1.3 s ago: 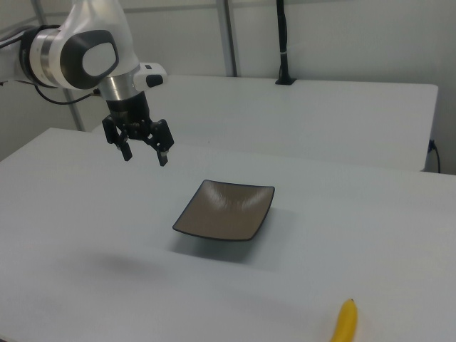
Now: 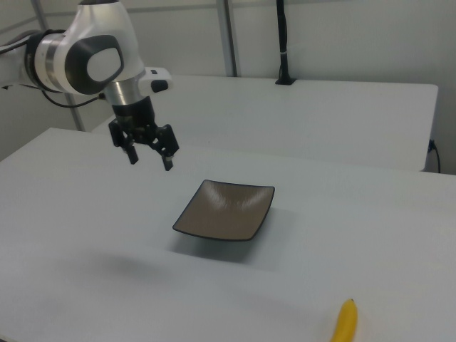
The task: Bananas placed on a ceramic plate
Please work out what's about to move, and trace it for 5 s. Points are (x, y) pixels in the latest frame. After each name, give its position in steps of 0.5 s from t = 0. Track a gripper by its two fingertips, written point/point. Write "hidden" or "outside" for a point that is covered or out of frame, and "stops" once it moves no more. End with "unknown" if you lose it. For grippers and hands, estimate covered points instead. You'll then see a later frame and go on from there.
yellow banana: (342, 338) (342, 338) (342, 338) (342, 338) (342, 338) (342, 338) (342, 338) (344, 339) (326, 305) (299, 256) (272, 207)
gripper: (170, 169)/(138, 163) (205, 186)/(174, 177) (255, 217)/(223, 205) (296, 262)/(261, 249) (328, 301)/(292, 285) (353, 340)/(313, 322) outside outside outside (332, 283)/(321, 274) (278, 218)/(271, 209)

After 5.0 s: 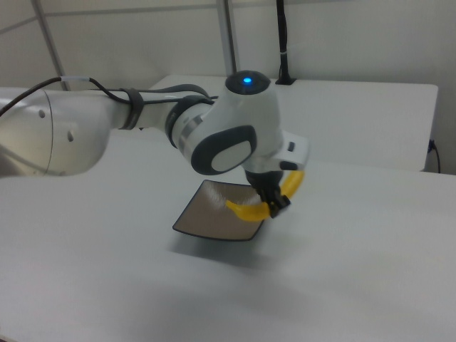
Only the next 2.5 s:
yellow banana: (271, 204) (251, 209) (234, 213) stops
gripper: (275, 216)/(268, 208) (239, 205)/(229, 191) (236, 201)/(218, 179) (205, 184)/(182, 168) (170, 179)/(141, 170) (164, 178)/(135, 170)

